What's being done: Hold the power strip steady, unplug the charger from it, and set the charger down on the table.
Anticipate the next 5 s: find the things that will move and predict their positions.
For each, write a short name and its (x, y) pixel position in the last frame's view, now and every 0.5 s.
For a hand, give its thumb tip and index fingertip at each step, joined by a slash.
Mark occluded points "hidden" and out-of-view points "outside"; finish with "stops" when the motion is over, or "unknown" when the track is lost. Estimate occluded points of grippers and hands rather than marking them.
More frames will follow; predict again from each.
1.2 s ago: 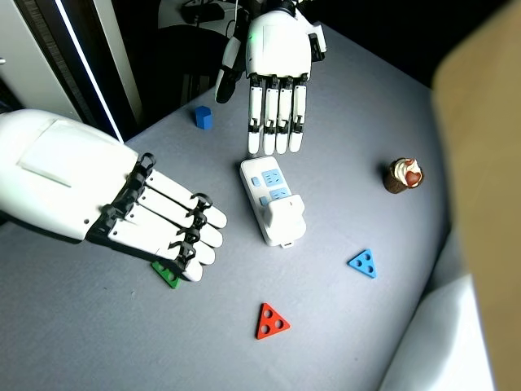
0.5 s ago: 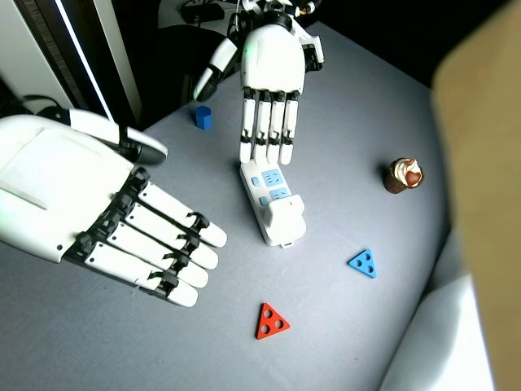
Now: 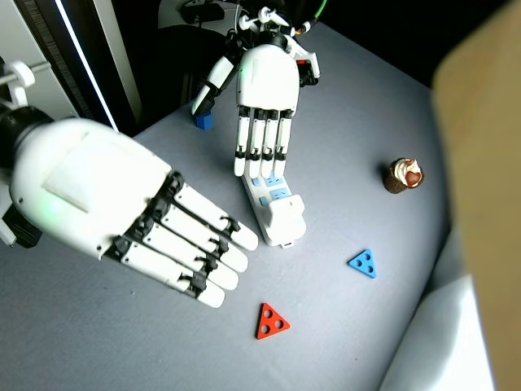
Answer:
white charger: (285, 217) (285, 217) (285, 217) (285, 217) (285, 217) (285, 217) (288, 217) hidden (225, 240) (209, 238) (230, 230)
left robot hand: (177, 194)/(256, 246) (215, 202)/(280, 239) (243, 206)/(302, 230) (260, 213)/(319, 228) (262, 215)/(309, 227) (264, 217)/(300, 226) (266, 217)/(305, 225) (247, 227)/(292, 230) (211, 242)/(255, 233) (188, 244)/(230, 231) (176, 216)/(251, 220)
right robot hand: (195, 115)/(239, 175) (205, 126)/(248, 184) (201, 132)/(245, 189) stops

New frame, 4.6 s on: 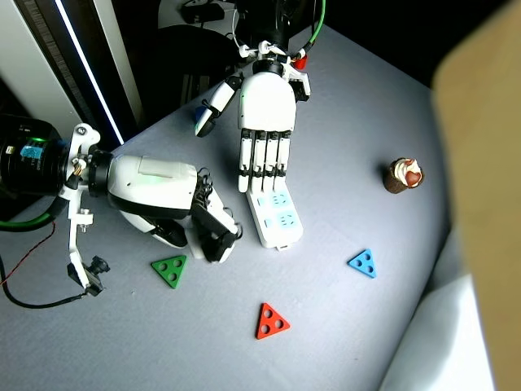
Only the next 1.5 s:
white charger: (204, 237) (237, 228) stops
left robot hand: (184, 244)/(226, 231) (174, 209)/(257, 218) (142, 215)/(220, 226) (99, 195)/(188, 268)
right robot hand: (198, 135)/(243, 191) (199, 134)/(244, 189) (199, 129)/(246, 187) (204, 112)/(260, 176)

